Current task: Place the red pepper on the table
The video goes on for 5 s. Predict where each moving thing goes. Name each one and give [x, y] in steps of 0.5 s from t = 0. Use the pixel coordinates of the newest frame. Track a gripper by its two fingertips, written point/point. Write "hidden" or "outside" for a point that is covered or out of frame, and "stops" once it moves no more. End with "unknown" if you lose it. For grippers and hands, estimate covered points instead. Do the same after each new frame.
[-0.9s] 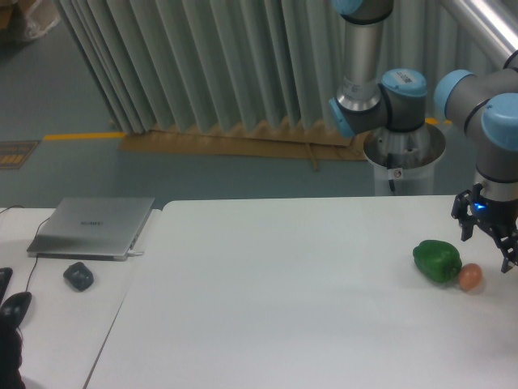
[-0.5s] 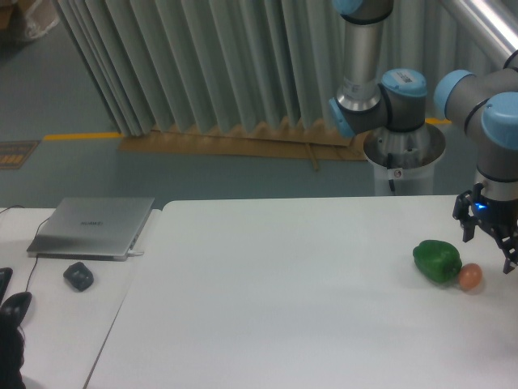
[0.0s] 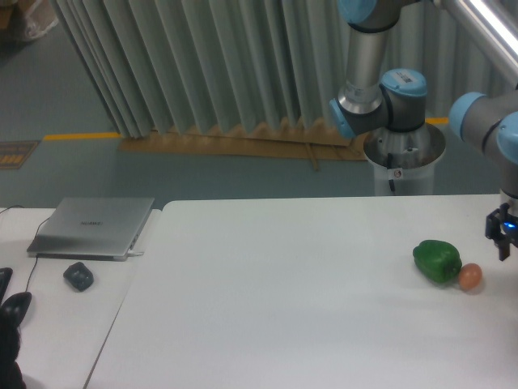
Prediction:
gripper: outside/[511, 260] outside outside outside outside outside outside outside outside outside outside

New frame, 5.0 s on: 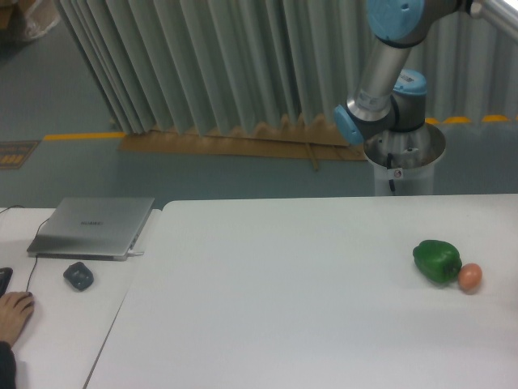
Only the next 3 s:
red bell pepper: hidden hidden [504, 285] [478, 313] [467, 326] [450, 333] [451, 339]
gripper: outside outside outside/[510, 278] [495, 323]/[478, 310] [488, 335]/[472, 322] [462, 339]/[447, 325] [479, 336]/[442, 307]

